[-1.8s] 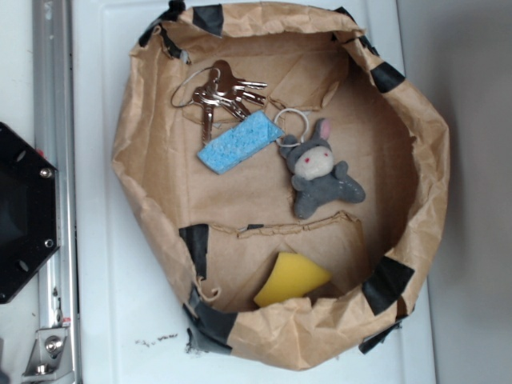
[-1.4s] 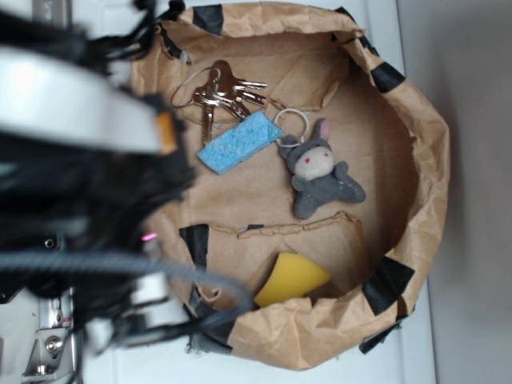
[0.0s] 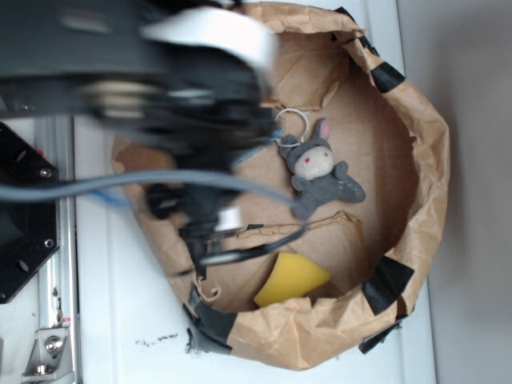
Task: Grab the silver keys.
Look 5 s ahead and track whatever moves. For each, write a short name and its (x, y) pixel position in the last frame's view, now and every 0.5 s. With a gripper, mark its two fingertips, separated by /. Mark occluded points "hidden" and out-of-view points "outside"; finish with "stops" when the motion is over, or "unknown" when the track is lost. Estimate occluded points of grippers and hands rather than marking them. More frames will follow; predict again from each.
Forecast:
black robot gripper: (212, 214)/(222, 132) (241, 188)/(243, 115) (235, 169)/(238, 101) (234, 152)/(240, 86) (245, 156)/(251, 88) (235, 168)/(247, 99) (215, 174)/(231, 105) (179, 172)/(200, 103) (204, 156)/(218, 87) (240, 144)/(249, 76) (249, 141)/(258, 72)

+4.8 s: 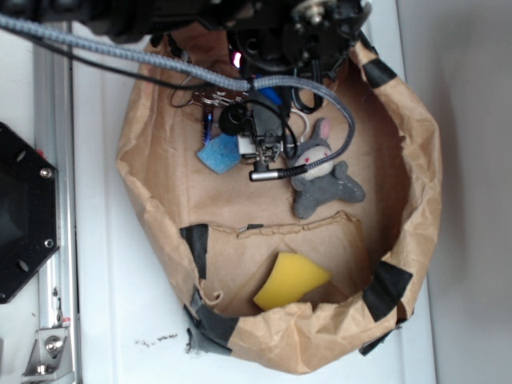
black robot gripper: (259, 141)/(267, 72) (235, 141)/(245, 72) (216, 139)/(228, 72) (198, 138)/(212, 72) (193, 137)/(209, 72) (188, 134)/(208, 71) (196, 116)/(212, 72) (199, 106)/(209, 83) (196, 118)/(204, 101) (187, 156)/(195, 137) (260, 181)/(264, 160)

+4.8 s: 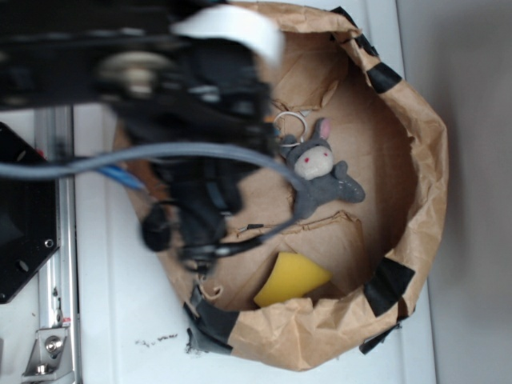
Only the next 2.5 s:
black robot gripper: (218, 190)/(223, 170) (323, 166)/(326, 146) (333, 165)/(336, 144) (311, 160)/(315, 140) (295, 158)/(298, 137) (289, 158)/(292, 137)

